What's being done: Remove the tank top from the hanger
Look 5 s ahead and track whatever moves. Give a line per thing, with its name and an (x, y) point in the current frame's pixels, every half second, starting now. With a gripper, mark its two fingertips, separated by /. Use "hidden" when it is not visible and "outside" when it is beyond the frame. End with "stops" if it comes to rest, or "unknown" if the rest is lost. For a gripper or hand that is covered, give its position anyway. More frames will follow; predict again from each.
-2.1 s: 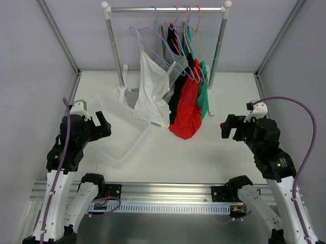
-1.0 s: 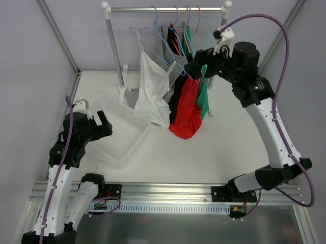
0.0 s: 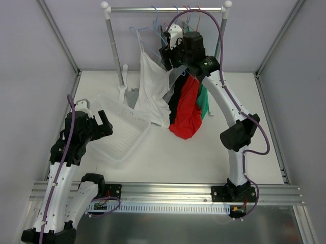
white tank top: (152, 93) (152, 93) (153, 93) (152, 92) (156, 90) (175, 96) (210, 116) (212, 143) (211, 145) (210, 146) (207, 142)
blue wire hanger: (157, 42) (157, 42) (157, 42) (156, 40) (166, 38) (202, 54) (243, 78) (230, 115) (227, 118) (225, 118) (219, 118)
robot's left gripper: (93, 130)/(111, 125) (94, 130)/(113, 126) (95, 130)/(113, 126) (95, 130)/(113, 126) (94, 130)/(113, 125) (90, 130)/(108, 124) (110, 107)/(126, 108) (174, 94)/(184, 101) (190, 92)/(197, 99) (196, 95)/(196, 96) (182, 91)/(182, 91)
robot's right gripper: (162, 61)/(173, 53) (162, 60)/(168, 55) (164, 57)/(165, 56) (164, 54)/(164, 54) (171, 50)/(171, 50) (210, 71)/(210, 71) (244, 105)/(244, 105) (239, 134)/(239, 134) (234, 136)/(234, 136) (232, 136)/(232, 136) (227, 136)/(227, 136)

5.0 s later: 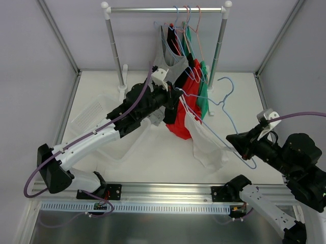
white tank top: (207, 142) (204, 141) (204, 142) (205, 143) (208, 149) (211, 153) (210, 148) (207, 145) (205, 148) (205, 157) (205, 159)
blue wire hanger: (219, 118) (217, 121) (219, 122) (224, 118) (229, 94) (234, 73) (239, 62) (229, 59) (214, 71) (203, 83) (202, 90)
robot's left gripper: (182, 91)/(182, 91) (172, 91)/(172, 91) (172, 92)/(172, 92) (168, 92)/(169, 92) (183, 103)/(184, 104) (199, 143)/(203, 147) (189, 139)/(199, 147) (178, 131)/(191, 140) (180, 132)/(191, 143) (178, 129)/(190, 139) (147, 121)/(164, 126)
robot's right gripper: (227, 136)/(227, 136) (226, 139)/(226, 139) (231, 140)/(231, 140) (236, 140)/(236, 140) (233, 127)/(233, 127) (231, 103)/(231, 103) (231, 96)/(231, 96) (219, 91)/(219, 91) (214, 90)/(214, 89) (211, 91)/(212, 91) (211, 91)/(211, 91)

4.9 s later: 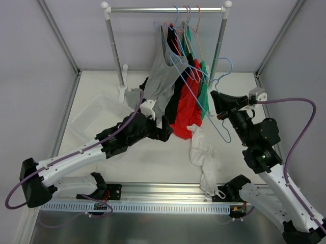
white tank top: (205, 159) (205, 159) (205, 159) (205, 159) (205, 159) (205, 159) (205, 159) (205, 159) (207, 163) (203, 158) (182, 117)
blue wire hanger: (205, 92) (187, 83) (171, 51) (171, 41) (165, 42) stops
robot's left gripper: (156, 123)/(173, 129) (121, 123)/(141, 123) (104, 135)/(125, 138) (105, 135)/(125, 138) (105, 135)/(125, 138) (105, 135)/(125, 138) (134, 130)/(152, 134) (191, 140)/(204, 151) (197, 153)/(209, 166) (199, 157)/(200, 157) (178, 108)/(179, 108)
robot's right gripper: (212, 91)/(212, 91) (188, 78)/(188, 78) (171, 48)/(171, 48) (172, 36)/(172, 36) (166, 38)/(166, 38) (161, 55)/(174, 51) (198, 83)/(218, 75) (226, 128)/(246, 119) (223, 141)/(241, 130) (221, 142)/(239, 131) (228, 136)/(248, 129)

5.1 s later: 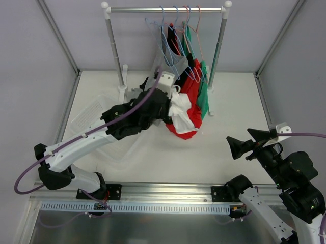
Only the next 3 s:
white tank top: (179, 111) (121, 108) (119, 126) (119, 130) stops
robot's left gripper: (169, 103)/(170, 103) (114, 104)/(115, 103) (114, 123)/(114, 122) (106, 125)/(123, 116) (82, 114)/(103, 107) (73, 128)/(94, 121) (75, 131)/(96, 124)
robot's right gripper: (228, 136)/(249, 129) (225, 133)/(245, 126) (219, 132)/(238, 124) (215, 131)/(233, 123) (225, 126)/(247, 125) (240, 129)/(263, 131) (237, 131)/(260, 132)

